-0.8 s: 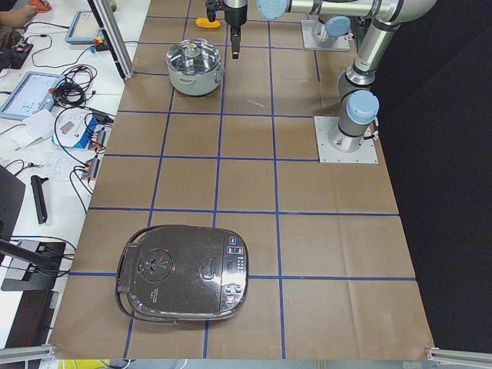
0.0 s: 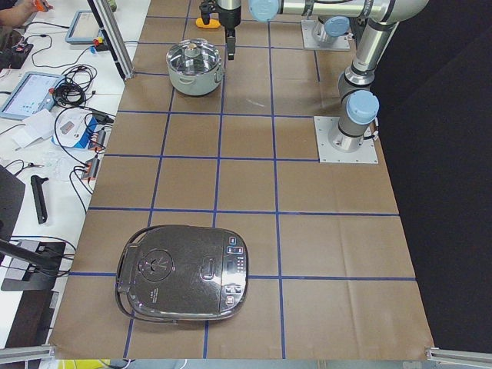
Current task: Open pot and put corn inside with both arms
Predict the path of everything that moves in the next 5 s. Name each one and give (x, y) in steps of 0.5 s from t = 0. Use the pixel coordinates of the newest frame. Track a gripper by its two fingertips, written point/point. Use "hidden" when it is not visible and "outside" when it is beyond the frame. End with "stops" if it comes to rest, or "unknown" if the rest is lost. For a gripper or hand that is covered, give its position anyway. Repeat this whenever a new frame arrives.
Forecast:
glass pot lid: (193, 56) (193, 56) (193, 56) (193, 56) (193, 56) (191, 54) (189, 52) (188, 60) (191, 95) (193, 130) (193, 131)
right gripper: (231, 60)/(231, 52) (216, 57)/(216, 49) (201, 53)/(201, 46) (193, 52)/(193, 45) (193, 54)/(193, 47) (191, 52)/(191, 46) (189, 49)/(189, 44) (188, 56)/(188, 52) (190, 92)/(190, 87) (192, 126)/(192, 122) (201, 105)/(201, 99)

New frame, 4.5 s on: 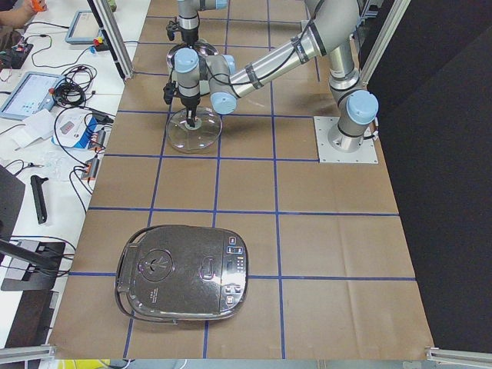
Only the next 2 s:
right gripper: (191, 127)/(191, 122) (201, 105)/(201, 100) (210, 84)/(210, 77) (219, 66)/(219, 59) (224, 64)/(224, 56)

